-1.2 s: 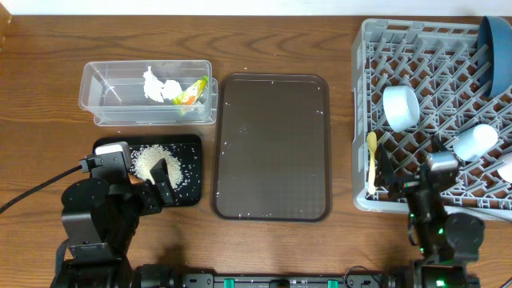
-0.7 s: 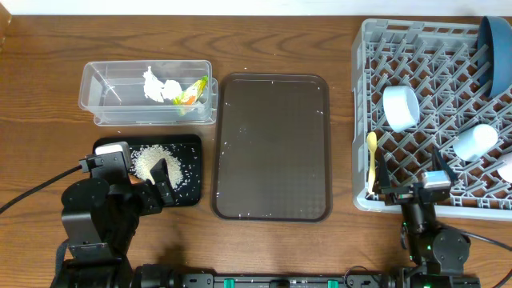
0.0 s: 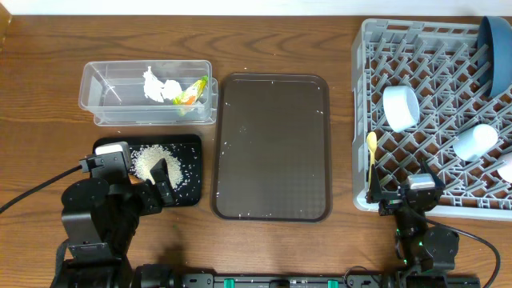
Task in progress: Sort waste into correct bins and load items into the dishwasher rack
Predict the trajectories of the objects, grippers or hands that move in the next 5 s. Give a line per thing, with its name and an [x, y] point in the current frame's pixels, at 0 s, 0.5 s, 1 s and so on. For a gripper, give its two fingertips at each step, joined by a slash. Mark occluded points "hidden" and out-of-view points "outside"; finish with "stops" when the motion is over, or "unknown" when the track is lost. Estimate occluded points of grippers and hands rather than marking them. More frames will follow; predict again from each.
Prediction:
robot's left gripper: [119, 168]/[164, 161] [119, 168]/[164, 161] [119, 168]/[164, 161] [117, 171]/[162, 164] [126, 174]/[168, 167] [127, 162]/[168, 157] [130, 165]/[170, 160] stops

